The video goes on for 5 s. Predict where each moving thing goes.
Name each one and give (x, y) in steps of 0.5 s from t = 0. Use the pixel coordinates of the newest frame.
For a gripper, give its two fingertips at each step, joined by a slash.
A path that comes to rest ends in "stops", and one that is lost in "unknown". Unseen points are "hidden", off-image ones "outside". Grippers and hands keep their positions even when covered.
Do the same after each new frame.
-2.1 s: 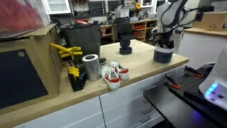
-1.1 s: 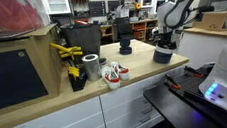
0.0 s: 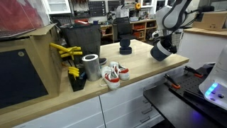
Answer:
gripper: (168, 56)/(168, 56) (166, 55)/(166, 55) (162, 52)/(162, 52) (160, 49)/(160, 49) (161, 48)/(161, 48) (161, 45)/(162, 45) (160, 44)/(164, 45) (160, 44)/(164, 46) (159, 45)/(162, 46) (158, 48)/(161, 50) (158, 49)/(161, 50)

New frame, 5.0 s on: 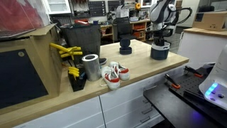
gripper: (158, 49)/(161, 50) (158, 48)/(161, 50) (159, 48)/(161, 49) (158, 48)/(160, 49) (158, 50)/(161, 52) (158, 51)/(161, 52) (158, 51)/(161, 52) (159, 51)/(160, 52) (159, 51)/(160, 52) (159, 50)/(160, 51) (158, 45)/(158, 46)

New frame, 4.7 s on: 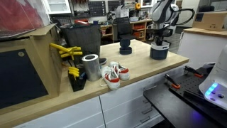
small white cylinder: hidden hidden hidden hidden hidden hidden hidden (157, 45) (155, 43) (151, 38) (146, 38)
gripper: (158, 49)/(159, 49) (157, 44)/(158, 45) (158, 48)/(160, 50) (157, 51)/(160, 53) (158, 53)/(159, 53) (158, 53)/(159, 54) (157, 52)/(158, 53) (157, 47)/(158, 48) (157, 41)/(158, 41) (153, 36)/(153, 36) (145, 37)/(145, 37)

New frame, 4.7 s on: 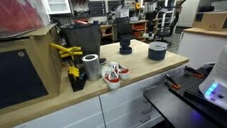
small white cylinder: (149, 36) (144, 40) (139, 44) (140, 50) (141, 56) (142, 61) stops
gripper: (149, 36)/(150, 36) (141, 39)/(142, 39) (141, 45)/(141, 45) (141, 52)/(142, 53) (143, 60)/(144, 61) (143, 60)/(144, 62) (146, 51)/(149, 54) (151, 39)/(154, 40) (158, 33)/(162, 33) (161, 30)/(167, 30) (174, 25)/(177, 24)

